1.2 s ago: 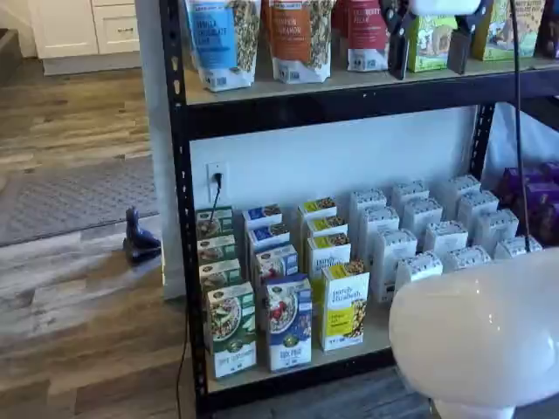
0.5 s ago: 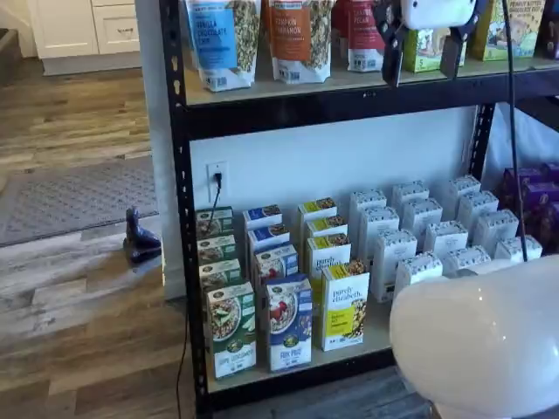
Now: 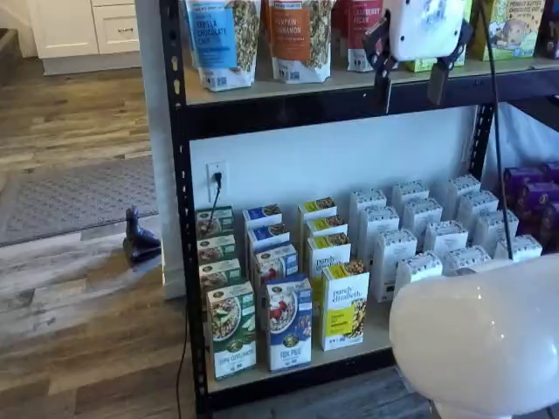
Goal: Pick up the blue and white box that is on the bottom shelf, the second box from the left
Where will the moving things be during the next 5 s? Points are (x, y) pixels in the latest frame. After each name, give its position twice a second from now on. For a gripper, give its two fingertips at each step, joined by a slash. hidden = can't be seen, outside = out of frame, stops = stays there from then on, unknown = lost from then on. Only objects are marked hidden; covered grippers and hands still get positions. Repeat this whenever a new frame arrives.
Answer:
robot gripper: (383, 112)/(435, 104) (370, 135)/(422, 126) (359, 159)/(409, 150) (348, 180)/(396, 171) (338, 199)/(385, 190) (328, 218)/(373, 209) (326, 236)/(369, 227) (323, 254)/(365, 245) (321, 271)/(362, 262) (321, 284)/(360, 274) (315, 292)/(353, 280)

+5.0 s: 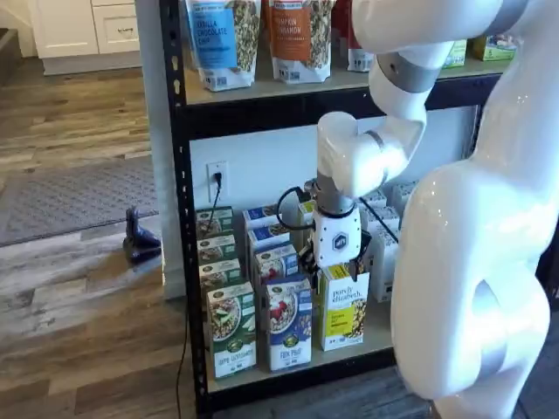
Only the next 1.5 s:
robot gripper: (315, 292)/(353, 280) (307, 293)/(344, 284) (300, 292)/(336, 283) (294, 291)/(329, 282)

